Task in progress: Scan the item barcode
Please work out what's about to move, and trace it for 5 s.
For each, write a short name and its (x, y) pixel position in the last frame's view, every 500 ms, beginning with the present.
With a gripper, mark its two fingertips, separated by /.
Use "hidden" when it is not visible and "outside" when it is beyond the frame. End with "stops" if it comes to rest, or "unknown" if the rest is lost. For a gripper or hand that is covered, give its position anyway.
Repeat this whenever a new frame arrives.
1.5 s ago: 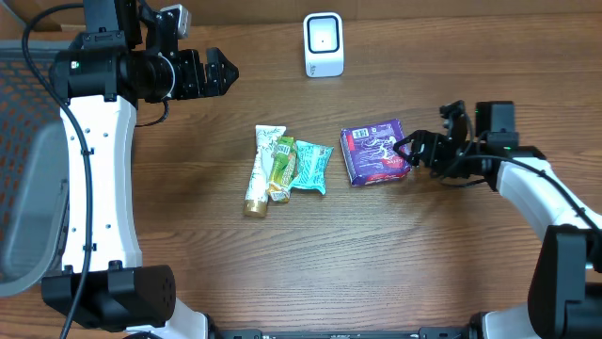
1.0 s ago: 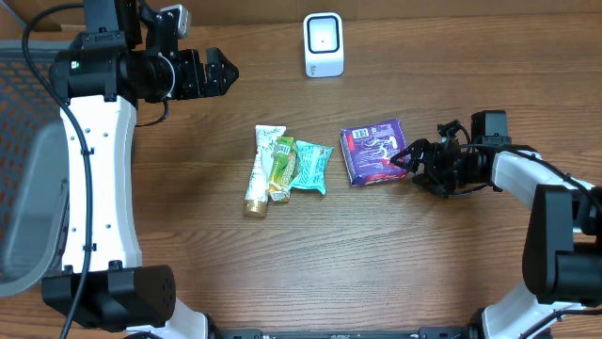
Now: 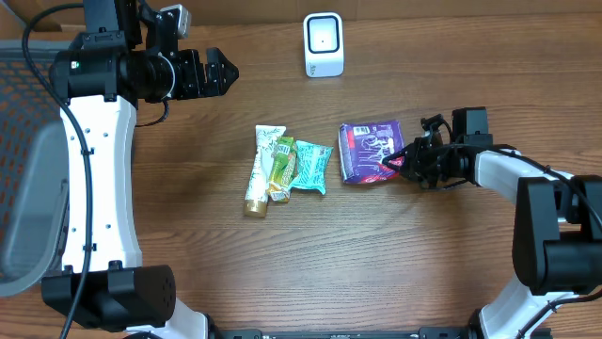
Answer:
purple packet: (373, 152) (370, 126) (367, 101) (366, 58) (360, 12) (355, 3) (349, 4) (340, 4) (336, 3) (343, 1) (367, 17)
right gripper: (383, 161)/(387, 164) (382, 137)/(386, 141) (382, 114)/(385, 118) (383, 75)/(385, 80) (367, 20)/(369, 24) (357, 1)/(359, 5) (353, 1)/(355, 6) (346, 1)/(347, 6) (344, 0)/(345, 5) (351, 0)/(353, 3) (376, 18)/(378, 21)

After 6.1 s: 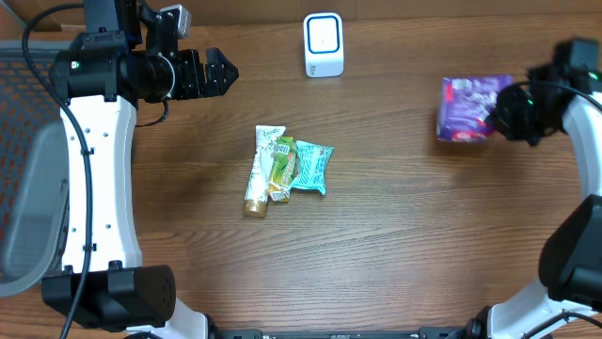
purple packet: (474, 109) (501, 146) (504, 150) stops
teal packet: (311, 167) (311, 167) (311, 167) (311, 167) (311, 167) (310, 167) (313, 167) (334, 159) (332, 160) stops
right gripper: (486, 118)/(489, 121) (514, 147)/(516, 152) (467, 107)/(474, 111) (369, 128)/(376, 131) (315, 179)/(322, 180) (311, 193)/(317, 188) (309, 197)/(315, 193) (355, 169)/(358, 171) (350, 168)/(354, 170) (345, 166)/(349, 168) (340, 164)/(344, 167)

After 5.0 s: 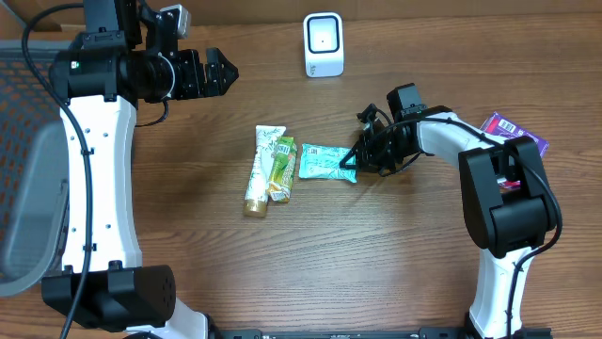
teal packet: (328, 163) (338, 139) (346, 91) (352, 37) (350, 9) (336, 21) (334, 28) (335, 28) (336, 29) (345, 52) (411, 103)
right gripper: (340, 164)/(344, 167) (352, 141)/(356, 145) (357, 93)/(361, 97) (360, 38)/(363, 42) (357, 9)/(359, 13) (342, 19)/(344, 23) (341, 24)/(342, 28) (342, 24)/(343, 28) (342, 25)/(343, 29) (351, 52)/(353, 56) (417, 98)/(420, 104)

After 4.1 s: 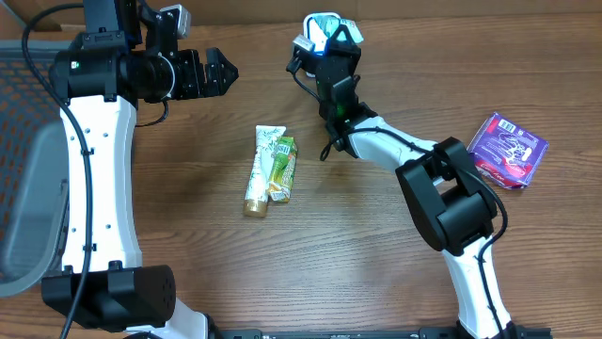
teal packet: (336, 29) (348, 57) (432, 117) (499, 143) (512, 146) stops
white tube with gold cap: (262, 170) (262, 170) (262, 170) (262, 170) (262, 170) (262, 170) (259, 170) (252, 168) stops
right gripper: (342, 25)/(343, 29) (353, 59)/(356, 63) (437, 108)/(440, 116) (501, 128)/(505, 133) (426, 135)/(432, 139) (319, 142)/(326, 145) (277, 161)/(286, 163) (270, 166)/(280, 164) (264, 165)/(275, 164) (257, 168)/(267, 167) (257, 175)/(269, 173)

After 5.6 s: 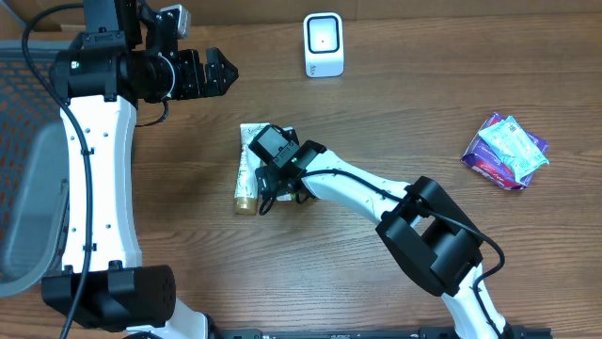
green and yellow pouch: (282, 169) hidden hidden hidden (345, 162) (345, 165) (336, 126) (352, 82) (358, 35) hidden (339, 15)
right gripper: (258, 184)/(270, 181) (264, 182)/(275, 181) (279, 181)/(288, 180) (305, 180)/(313, 179) (331, 179)/(339, 177) (340, 179)/(345, 179) (329, 141)/(333, 144) (341, 100)/(345, 103) (345, 52)/(349, 56) (346, 8)/(349, 11) (352, 14)/(353, 19)

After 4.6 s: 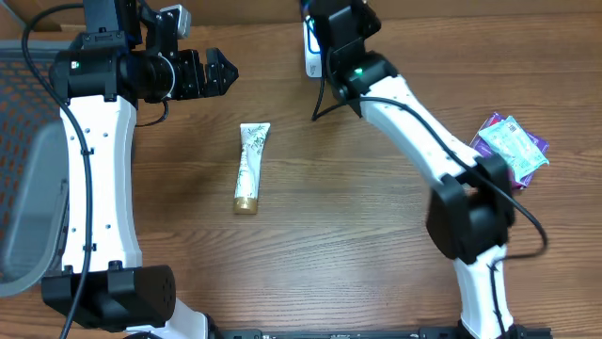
purple packet: (505, 151) (505, 151) (505, 151) (505, 151) (505, 151) (505, 151) (512, 153) (528, 156) (534, 156) stops
teal packet: (514, 147) (514, 147) (514, 147) (514, 147) hidden hidden hidden (545, 153) stops
green and yellow pouch: hidden (340, 15) (346, 18) (353, 29) (387, 72) (422, 116) (455, 139) (477, 147) (483, 149) stops
right gripper: (346, 0)/(349, 3) (353, 15)/(354, 19) (360, 18)/(360, 23) (364, 34)/(365, 37) (389, 84)/(391, 87) (413, 134)/(418, 136) (440, 157)/(447, 162) (444, 131)/(449, 140) (396, 127)/(401, 138) (324, 149)/(328, 160) (251, 171)/(256, 182)

